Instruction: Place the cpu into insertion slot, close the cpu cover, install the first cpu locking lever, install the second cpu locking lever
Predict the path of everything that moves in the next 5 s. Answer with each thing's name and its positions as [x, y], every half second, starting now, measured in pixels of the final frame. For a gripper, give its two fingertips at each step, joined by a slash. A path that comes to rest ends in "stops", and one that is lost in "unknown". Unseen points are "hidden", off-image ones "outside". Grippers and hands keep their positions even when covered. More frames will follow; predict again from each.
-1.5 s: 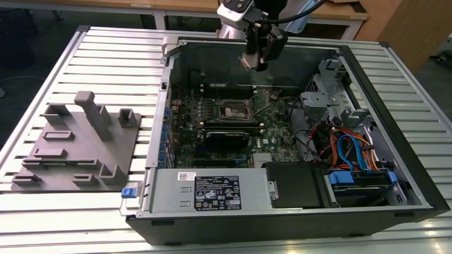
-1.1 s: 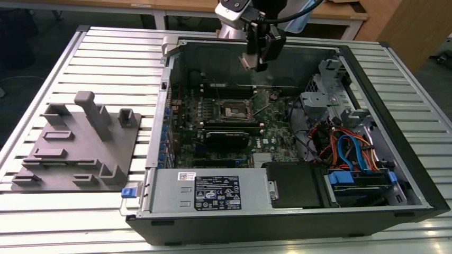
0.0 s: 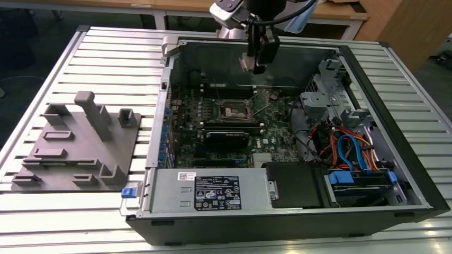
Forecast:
silver cpu chip: [251, 62] [251, 63] [251, 63] [251, 63] [251, 64] [250, 66] [250, 67] [250, 67] [250, 67] [249, 68] [249, 71]
gripper: [255, 79]/[250, 65] [254, 80]/[250, 66] [254, 81]/[250, 67] [254, 81]/[250, 67] [253, 81]/[249, 67] [252, 83]/[249, 69] [252, 84]/[248, 70] [252, 84]/[248, 70] [252, 84]/[248, 70] [252, 85]/[248, 71] [251, 88]/[247, 74]

